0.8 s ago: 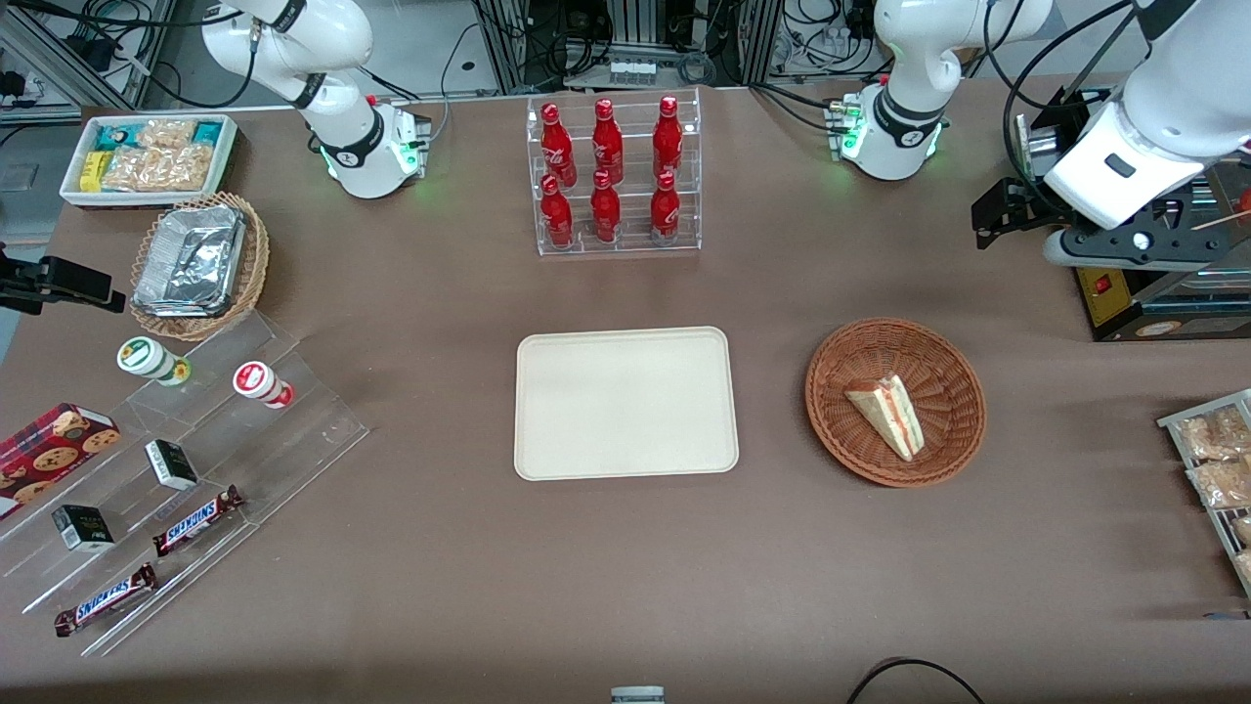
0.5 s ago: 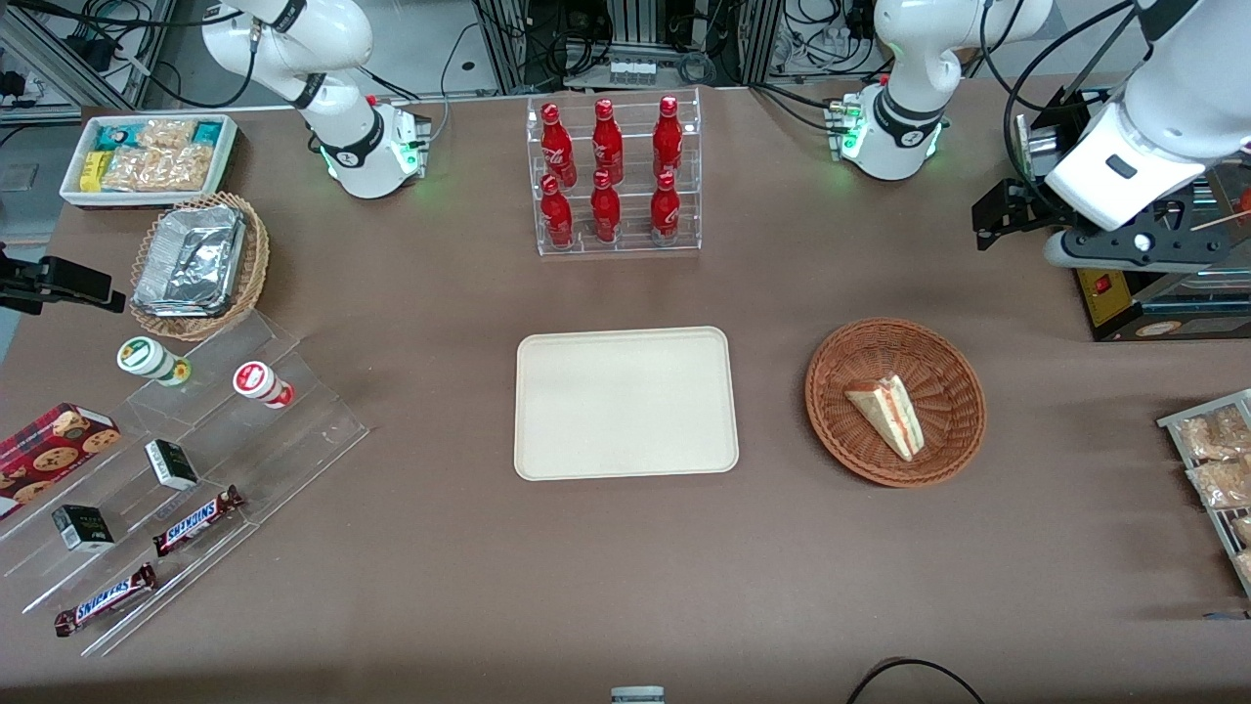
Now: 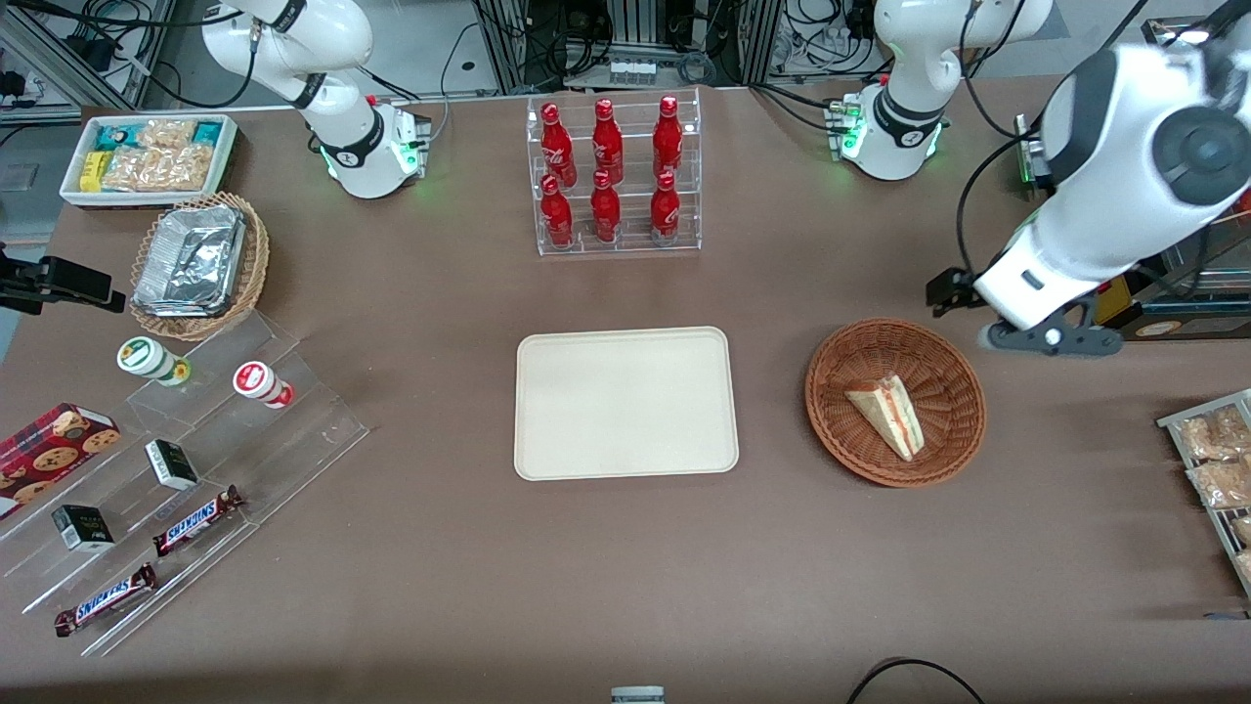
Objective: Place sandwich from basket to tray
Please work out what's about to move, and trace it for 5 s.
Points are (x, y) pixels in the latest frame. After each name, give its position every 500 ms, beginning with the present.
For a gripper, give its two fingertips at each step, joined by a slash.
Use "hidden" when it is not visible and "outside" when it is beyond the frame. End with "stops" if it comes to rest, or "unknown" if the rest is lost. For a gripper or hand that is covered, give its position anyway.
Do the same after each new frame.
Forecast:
triangular sandwich: (887, 415) (887, 415) (887, 415) (887, 415) (887, 415) (887, 415) (887, 415) (899, 416) (847, 414) (771, 409) (695, 405)
gripper: (939, 311)/(1010, 315) (903, 351)/(965, 351) (892, 381)/(940, 357) (874, 399)/(908, 363) (865, 405)/(899, 370) (865, 412)/(901, 378) (872, 406)/(889, 390) (897, 400)/(906, 393) (846, 397)/(856, 391) (737, 385)/(748, 382) (642, 379)/(652, 376)

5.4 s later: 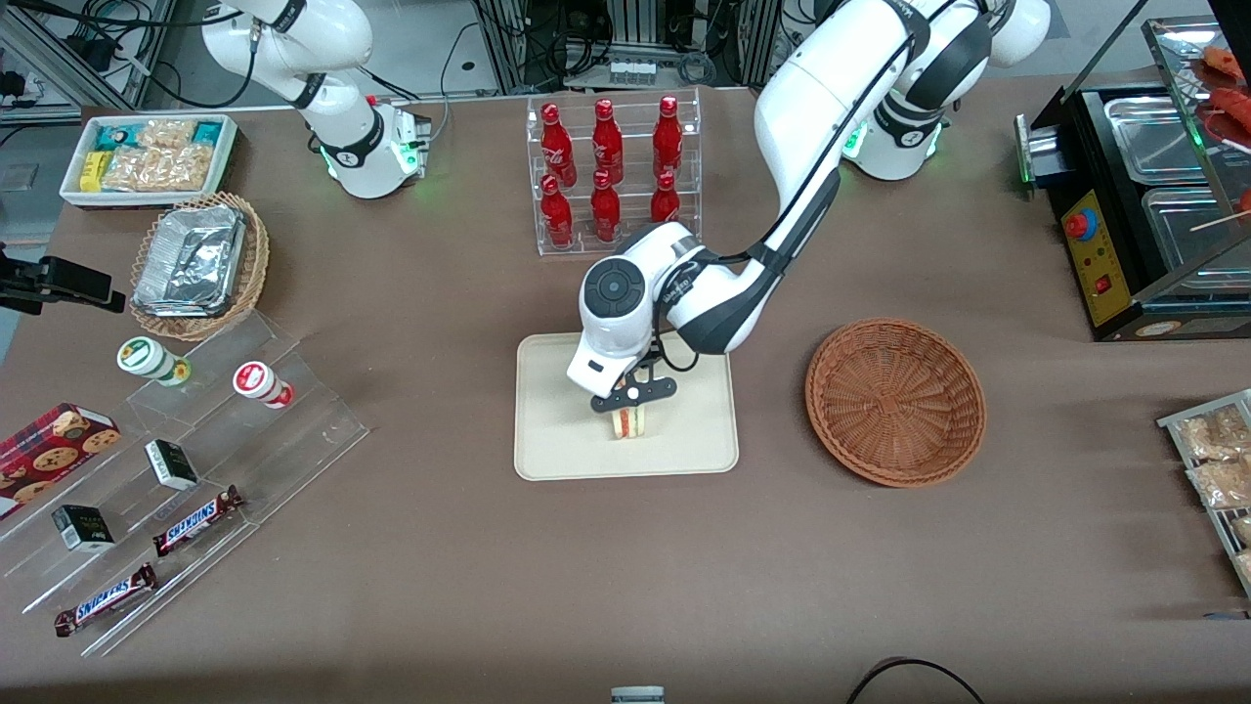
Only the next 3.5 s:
gripper: (620, 376)/(630, 373) (623, 378)/(633, 375) (614, 383)/(639, 375) (593, 392)/(644, 375) (608, 378)/(666, 361) (698, 395)/(757, 373) (818, 394)/(884, 382) (915, 336)/(987, 333)

